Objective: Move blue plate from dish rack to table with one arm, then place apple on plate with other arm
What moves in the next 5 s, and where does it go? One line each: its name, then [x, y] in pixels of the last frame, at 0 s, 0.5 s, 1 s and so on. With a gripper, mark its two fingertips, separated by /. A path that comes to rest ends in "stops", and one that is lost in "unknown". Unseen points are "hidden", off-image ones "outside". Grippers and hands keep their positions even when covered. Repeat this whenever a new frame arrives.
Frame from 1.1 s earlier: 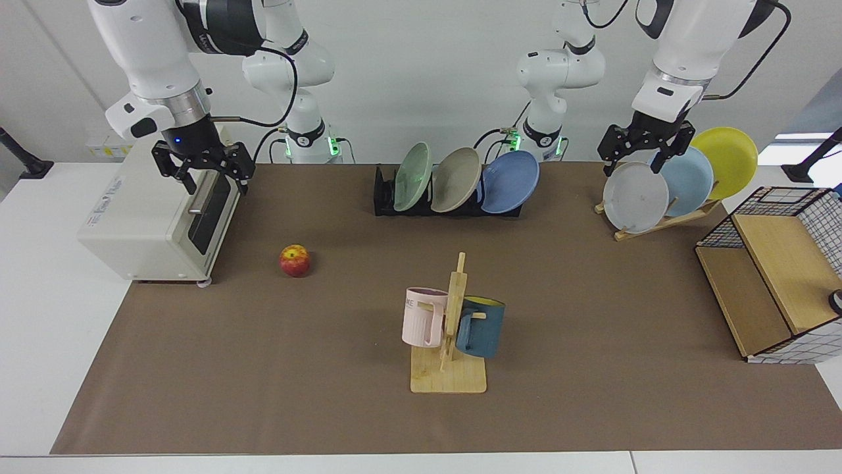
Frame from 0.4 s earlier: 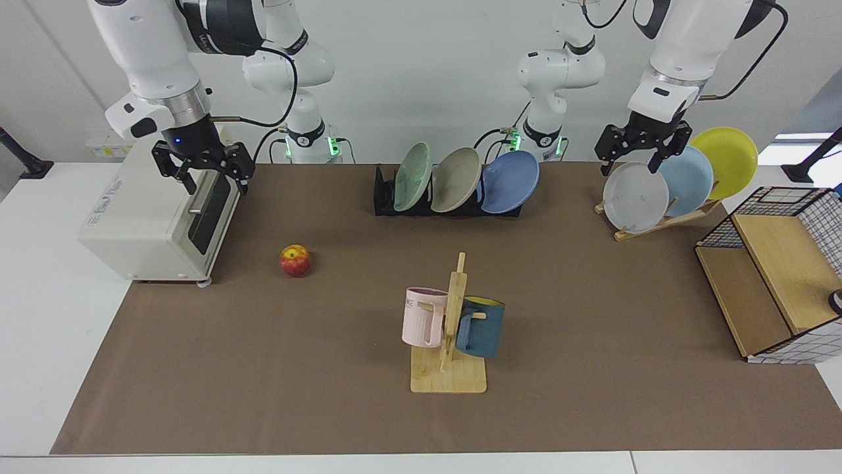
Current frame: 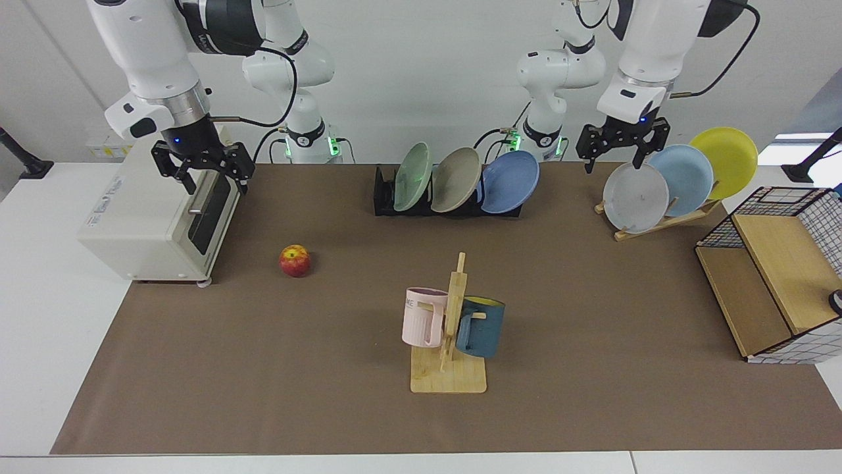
blue plate: [509, 182] [509, 182] [509, 182] [509, 182] [508, 182] [508, 178] [520, 176] [509, 208] [472, 240] [444, 253] [444, 260]
red apple: [295, 261] [295, 261] [295, 261] [295, 261] [295, 261] [295, 261] [294, 261] [289, 257] [282, 240] [274, 212] [282, 208]
left gripper: [192, 194]/[245, 194] [197, 192]/[250, 194] [237, 213]/[285, 216] [261, 237]/[303, 239] [269, 252]/[310, 253] [273, 259]/[312, 261] [277, 265]/[311, 267] [274, 262]/[306, 265] [265, 245]/[301, 247] [256, 218]/[294, 220] [264, 214]/[302, 216]
right gripper: [588, 174]/[637, 170] [532, 169]/[572, 158] [528, 176]/[566, 167] [529, 177]/[554, 172] [532, 174]/[543, 172] [532, 160]/[538, 160] [544, 149]/[550, 149] [537, 185]/[543, 185] [504, 223]/[509, 223] [476, 240]/[481, 239] [471, 246]/[485, 242]

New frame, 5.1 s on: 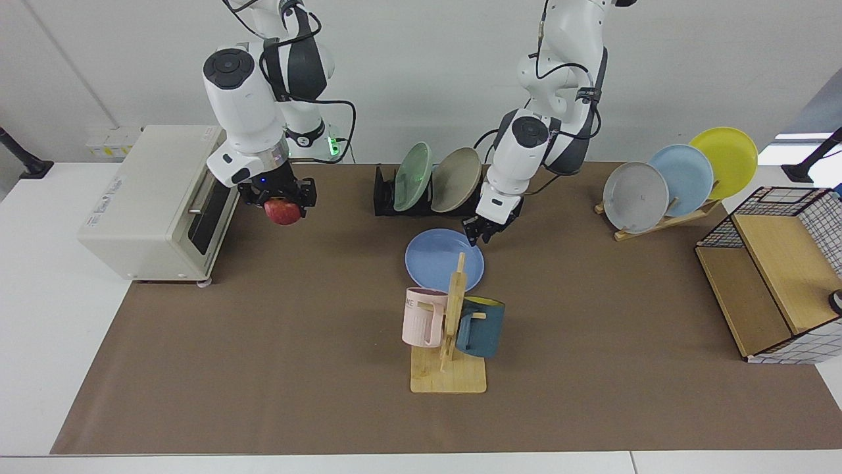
red apple: [283, 208] [291, 208] [350, 209] [401, 222] [427, 237] [439, 248] stops
left gripper: [264, 213]/[303, 216] [273, 213]/[311, 216] [332, 215]/[368, 217] [385, 226]/[418, 230] [411, 241]/[443, 245] [422, 249]/[456, 254] [423, 242]/[462, 248] [380, 233]/[426, 232] [292, 234]/[342, 228] [204, 225]/[258, 219] [180, 201]/[233, 197]
right gripper: [471, 246]/[485, 242] [513, 236]/[554, 227] [592, 203]/[636, 196] [613, 184]/[659, 182] stops

